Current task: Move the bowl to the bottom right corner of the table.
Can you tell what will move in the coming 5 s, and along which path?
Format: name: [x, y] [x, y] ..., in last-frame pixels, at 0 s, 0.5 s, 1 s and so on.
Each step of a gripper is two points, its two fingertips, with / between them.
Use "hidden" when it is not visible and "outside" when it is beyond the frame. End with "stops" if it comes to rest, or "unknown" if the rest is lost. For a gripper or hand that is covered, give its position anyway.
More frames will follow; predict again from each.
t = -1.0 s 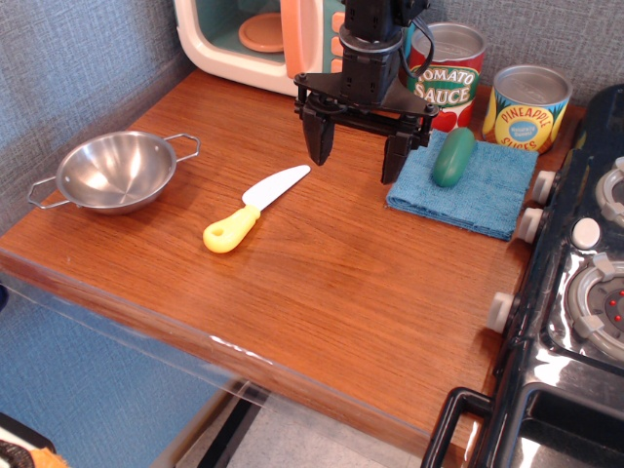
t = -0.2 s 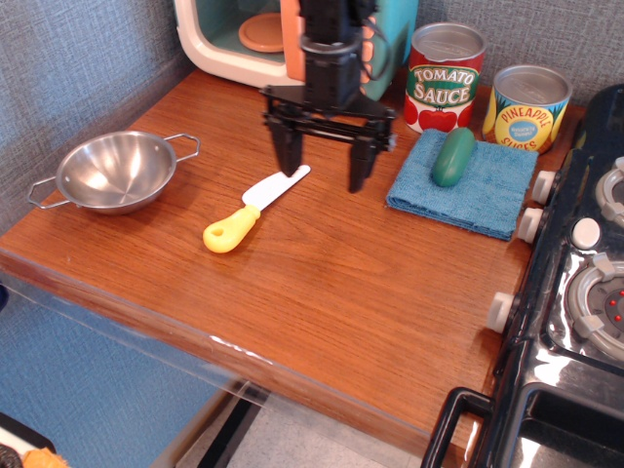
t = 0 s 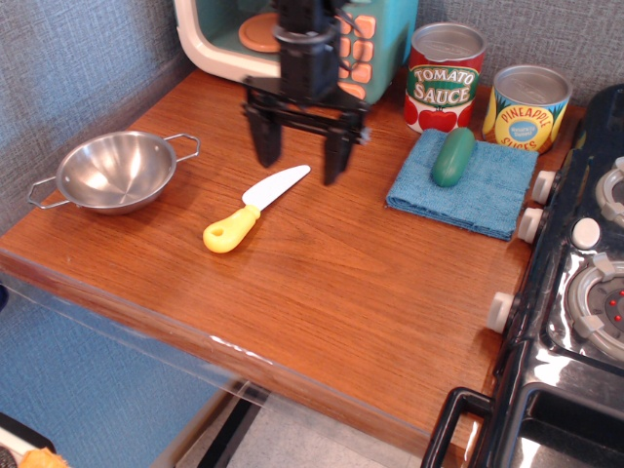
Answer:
steel bowl with handles: [116, 173] [116, 173] [116, 173] [116, 173] [116, 173] [116, 171] [113, 165] [220, 197] [327, 229] [349, 271] [351, 292]
yellow-handled toy knife: [253, 210] [253, 210] [253, 210] [253, 210] [253, 210] [253, 210] [253, 210] [257, 221] [261, 233] [248, 216] [221, 176]
black robot gripper: [267, 166]/[330, 183] [202, 173]/[260, 188] [137, 180]/[190, 193] [140, 188]/[196, 206] [140, 190]/[199, 209] [151, 187]/[177, 195] [149, 168]/[165, 175] [259, 201]/[272, 209] [369, 235]/[379, 243] [386, 297]/[410, 308] [376, 337]/[416, 356]

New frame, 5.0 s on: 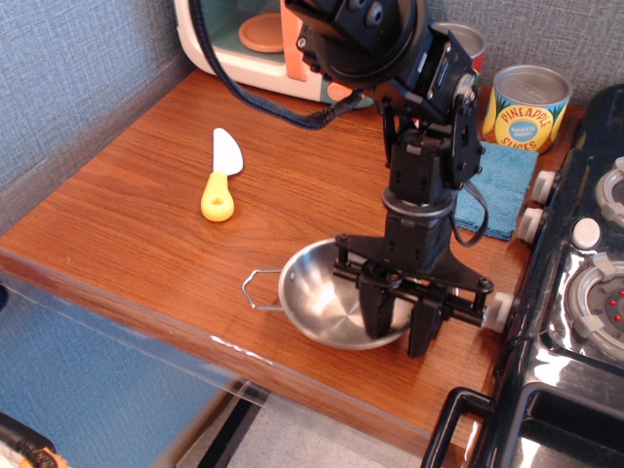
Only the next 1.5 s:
black robot gripper: [376, 337]/[416, 356] [358, 318]/[437, 340] [331, 200]/[412, 213] [315, 205]/[385, 229]

